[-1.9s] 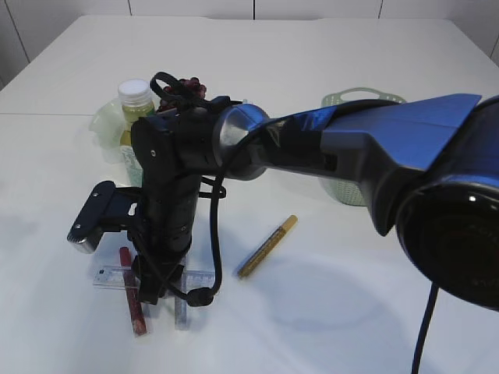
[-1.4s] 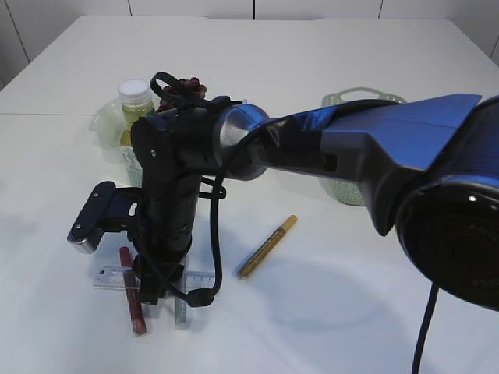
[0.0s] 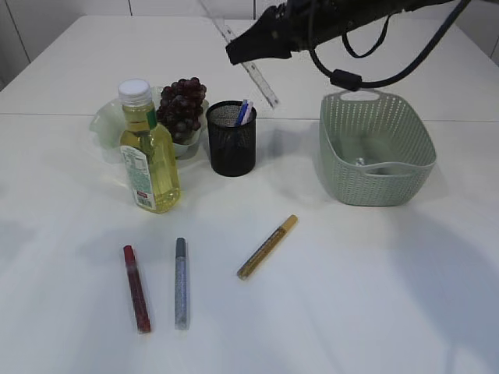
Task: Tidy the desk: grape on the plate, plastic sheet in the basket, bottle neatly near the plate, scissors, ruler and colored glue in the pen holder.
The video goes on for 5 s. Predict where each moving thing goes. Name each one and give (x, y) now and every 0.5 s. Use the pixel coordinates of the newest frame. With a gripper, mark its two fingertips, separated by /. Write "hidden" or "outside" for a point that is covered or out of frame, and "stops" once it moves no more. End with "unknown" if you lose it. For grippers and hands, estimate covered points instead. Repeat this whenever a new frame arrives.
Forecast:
clear plastic ruler: (239, 53) (238, 40) (233, 50) (229, 54) (227, 60) (224, 80) (221, 114) (227, 123) (235, 125) (235, 125) hidden
robot's right gripper: (229, 57)/(237, 52) (225, 31)/(234, 31) (221, 48)/(229, 45) (220, 55)/(228, 52) (216, 59)/(224, 56) (216, 65)/(224, 61) (216, 65)/(225, 62) (245, 21)/(261, 23) outside (261, 96)/(290, 95) (245, 174)/(275, 175)

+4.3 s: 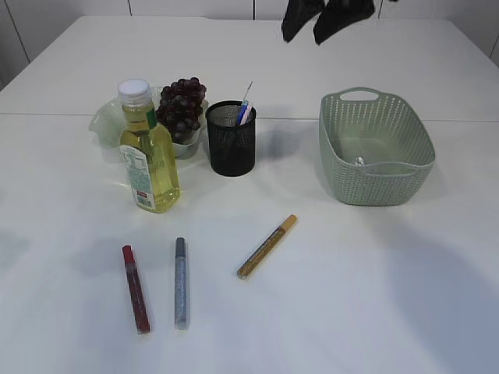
gold glitter glue pen: (267, 247) (267, 247) (267, 247) (267, 247) (267, 247) (268, 247) (269, 248) (269, 241) (252, 176) (236, 112) (223, 78)
robot's right gripper: (283, 35)/(310, 38) (240, 159)/(270, 158) (254, 203)/(282, 207) (256, 221)/(282, 228) (267, 223)/(292, 228) (263, 231)/(288, 237) (265, 238)/(285, 242) (269, 236)/(276, 237) (246, 160)/(252, 161) (237, 100)/(243, 102) (216, 48)/(219, 49)

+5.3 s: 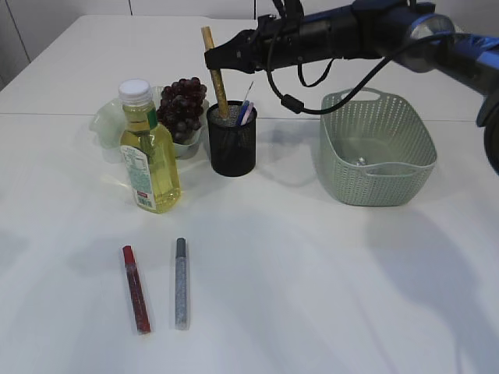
gold glitter glue pen: (216, 72) (216, 73) (219, 88) (226, 124) (227, 131) (227, 131) hidden (227, 131) hidden hidden (227, 131)
robot's right gripper: (207, 59)/(209, 58) (203, 42)/(206, 41) (205, 62)/(211, 57) (213, 61)/(223, 60) outside (209, 29)/(232, 28) (199, 154)/(223, 152) (170, 233)/(196, 228) (166, 257)/(191, 253) (166, 261)/(191, 258) (167, 280)/(191, 274)

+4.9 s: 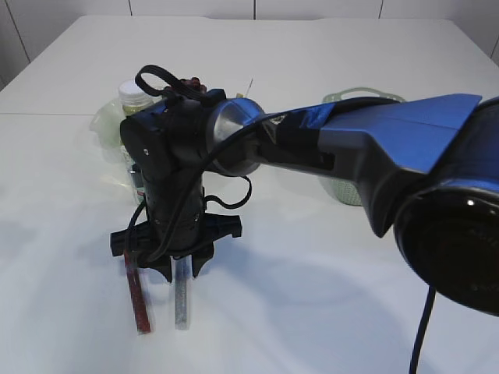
silver glitter glue pen: (181, 284) (184, 284) (183, 284) (193, 268) (228, 185) (243, 101) (248, 42) (242, 29) (239, 40) (231, 79) (218, 130)
robot's right gripper: (166, 279)/(190, 273) (174, 283)/(189, 280) (175, 284)/(186, 281) (182, 281)/(189, 279) (226, 182)/(232, 183) (237, 92)/(241, 95) (248, 34)/(251, 36) (237, 25)/(240, 26) (236, 43)/(239, 44) (235, 48)/(239, 49) (231, 48)/(239, 50)

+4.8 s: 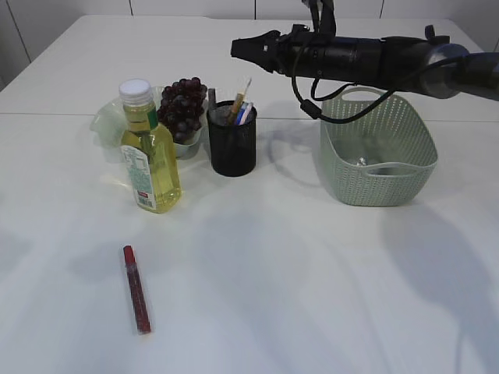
red glitter glue pen: (136, 289) (136, 289) (136, 289) (136, 289) (136, 289) (136, 289) (136, 289) (136, 289) (135, 289) (129, 292) (119, 285)
robot's left gripper: outside outside outside outside/(4, 202) (48, 211)/(87, 202) (93, 251)/(127, 234) (118, 285)/(149, 272) (128, 291)/(157, 278) (127, 298)/(156, 286) (135, 298)/(143, 294) (129, 302)/(137, 300)
robot's right gripper: (231, 48)/(239, 50) (231, 48)/(239, 52) (298, 61)/(313, 63) (380, 74)/(401, 74) (421, 96)/(445, 95) (426, 89)/(450, 88) stops

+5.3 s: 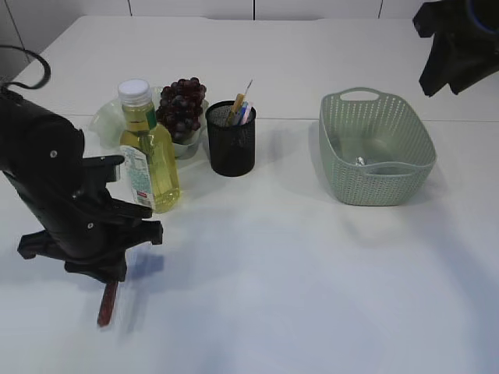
red glitter glue pen: (114, 281) (121, 184) (166, 57) (213, 32) (225, 38) (220, 46) (223, 57) (225, 98) (225, 132) stops
robot's left gripper: (122, 281)/(131, 280) (130, 192)/(138, 192) (173, 45)/(180, 44) (225, 26)/(232, 25) (231, 49)/(237, 49) (224, 56)/(229, 57) (228, 69)/(235, 70) (224, 67)/(240, 70) (214, 81)/(230, 84) (164, 63)/(181, 64) (48, 46)/(80, 47)
robot's right gripper: (424, 89)/(448, 88) (424, 89)/(448, 88) (424, 89)/(448, 88) (424, 89)/(448, 88) (424, 103)/(448, 102) (425, 128)/(449, 126) (425, 128)/(449, 126) (425, 128)/(449, 126) (425, 128)/(449, 126) (434, 123)/(458, 120) outside

